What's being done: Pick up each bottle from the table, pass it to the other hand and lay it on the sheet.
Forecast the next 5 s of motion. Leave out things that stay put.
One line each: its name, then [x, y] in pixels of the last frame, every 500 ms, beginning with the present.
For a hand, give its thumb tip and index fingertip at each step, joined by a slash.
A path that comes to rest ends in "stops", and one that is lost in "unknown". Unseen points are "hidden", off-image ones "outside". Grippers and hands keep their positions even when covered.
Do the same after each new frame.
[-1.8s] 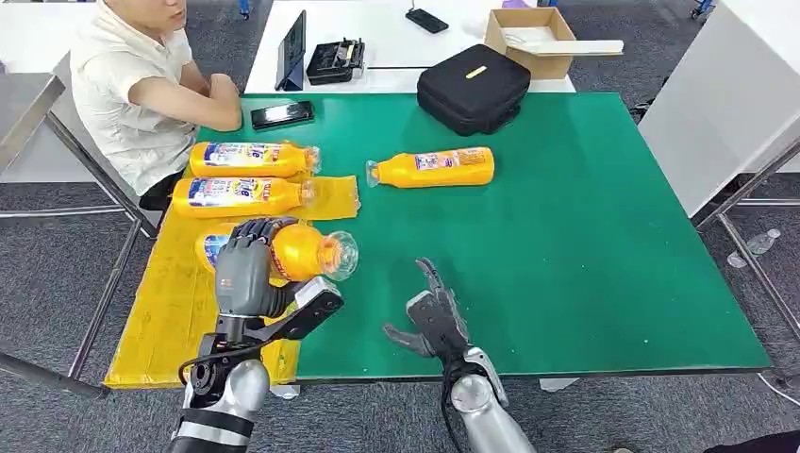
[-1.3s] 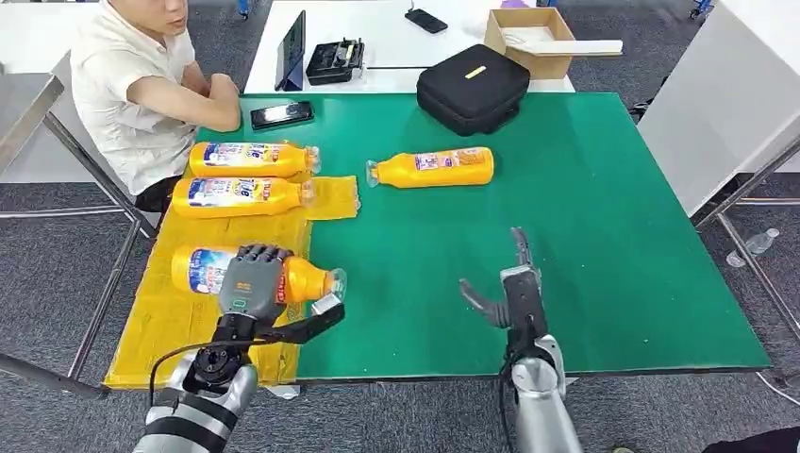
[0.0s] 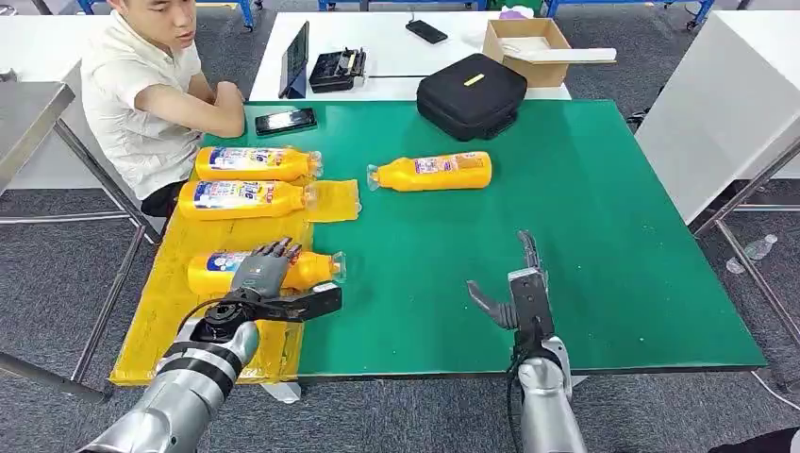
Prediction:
orange juice bottle: [265, 272] [266, 282] [266, 282] [266, 282] [266, 282] [266, 282] [261, 274] [233, 236] [228, 229] stops
orange juice bottle: [432, 168] [432, 168] [432, 168] [432, 168] [477, 239] [488, 280] stops
left robot hand: [294, 294]/[301, 245] [308, 309]/[318, 245] [332, 309]/[335, 234] [366, 315]/[358, 233] [359, 310]/[330, 223] [354, 315]/[311, 226] [345, 314]/[292, 223] [347, 314]/[292, 221] [346, 313]/[289, 218] [343, 309]/[283, 216] [350, 313]/[294, 217]
right robot hand: [469, 283]/[522, 231] [475, 292]/[529, 244] [491, 304]/[550, 260] [502, 310]/[564, 267] [517, 303]/[586, 256] [521, 305]/[589, 258] [518, 299]/[583, 243] [521, 291]/[581, 228] [524, 284]/[583, 223] [534, 275]/[593, 211] [523, 279]/[567, 226]
seated person's left hand in image: [220, 90]/[231, 85] [216, 85]/[228, 80] [215, 76]/[226, 71] [371, 170]/[390, 158] [409, 237]/[434, 233] [393, 274]/[418, 273] [291, 267]/[313, 269] [255, 215]/[266, 238] [238, 101]/[249, 107] [228, 79]/[243, 77] [225, 79]/[239, 77]

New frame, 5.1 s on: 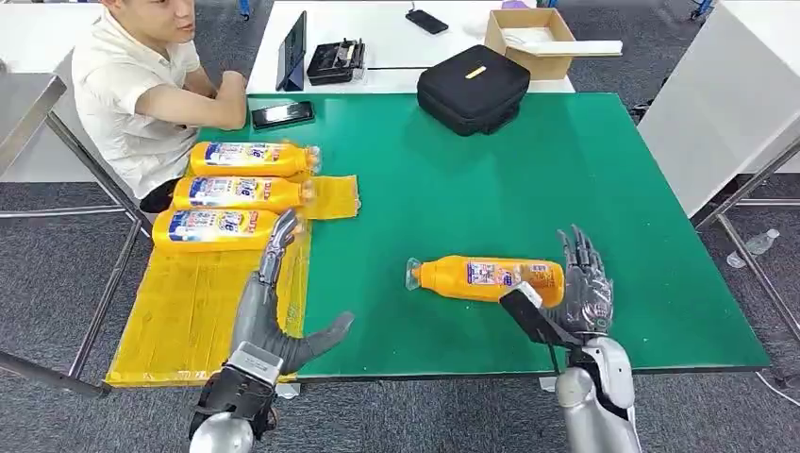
orange juice bottle: [486, 278] [486, 278] [474, 275] [471, 274] [470, 272] [469, 270] [469, 268] [474, 261] [485, 258] [477, 257] [454, 254]
left robot hand: [351, 314]/[298, 218] [365, 309]/[311, 209] [374, 310]/[325, 208] [374, 308]/[325, 208] [374, 308]/[326, 208] [374, 308]/[326, 208] [374, 308]/[326, 208] [374, 308]/[325, 208] [373, 307]/[323, 206] [358, 302]/[321, 209] [338, 293]/[317, 214]
right robot hand: [520, 280]/[560, 230] [505, 298]/[534, 254] [495, 295]/[520, 250] [491, 294]/[515, 248] [496, 291]/[520, 240] [492, 289]/[513, 232] [481, 289]/[492, 229] [483, 285]/[488, 234] [496, 282]/[500, 238] [493, 282]/[497, 239] [477, 282]/[479, 236]

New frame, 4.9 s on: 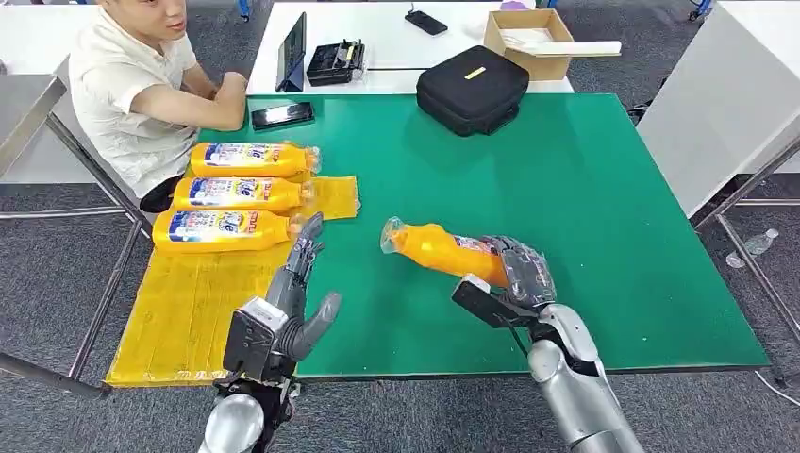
orange juice bottle: [458, 257] [439, 246] [408, 240] [367, 242] [358, 243] [349, 243] [339, 243] [326, 242] [318, 241] [314, 245] [311, 248]
left robot hand: [336, 294]/[320, 214] [346, 292]/[307, 216] [350, 296]/[302, 219] [357, 299]/[310, 225] [358, 294]/[312, 222] [359, 290]/[313, 219] [357, 281]/[313, 214] [348, 268]/[310, 205] [344, 262]/[307, 199] [343, 260]/[310, 204] [343, 259]/[314, 211]
right robot hand: [480, 283]/[482, 238] [461, 280]/[463, 229] [427, 274]/[433, 218] [387, 278]/[397, 217] [381, 279]/[387, 218] [374, 280]/[378, 218] [366, 280]/[369, 219] [356, 278]/[360, 218] [347, 282]/[353, 222] [340, 289]/[352, 221] [334, 297]/[353, 219]

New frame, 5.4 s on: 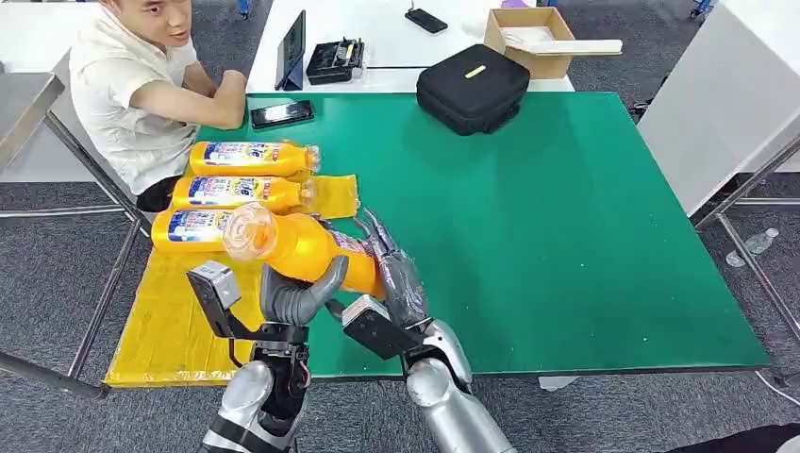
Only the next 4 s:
orange juice bottle: [309, 252] [305, 242] [288, 232] [256, 231] [266, 252] [267, 278] [265, 286] [267, 283] [270, 281]
left robot hand: [342, 258]/[318, 216] [322, 264]/[311, 206] [301, 267]/[300, 196] [290, 262]/[288, 200] [296, 277]/[298, 224] [294, 298]/[298, 251] [292, 304]/[297, 256] [295, 299]/[300, 249] [298, 294]/[303, 242]
right robot hand: [329, 303]/[354, 218] [359, 294]/[393, 217] [392, 282]/[435, 211] [420, 264]/[473, 195] [429, 264]/[484, 197] [431, 267]/[485, 201] [431, 271]/[484, 206] stops
seated person's left hand in image: [224, 78]/[236, 75] [223, 78]/[236, 75] [222, 78]/[235, 75] [223, 78]/[236, 75] [226, 74]/[237, 72] [249, 82]/[262, 84] [280, 105]/[298, 110] stops

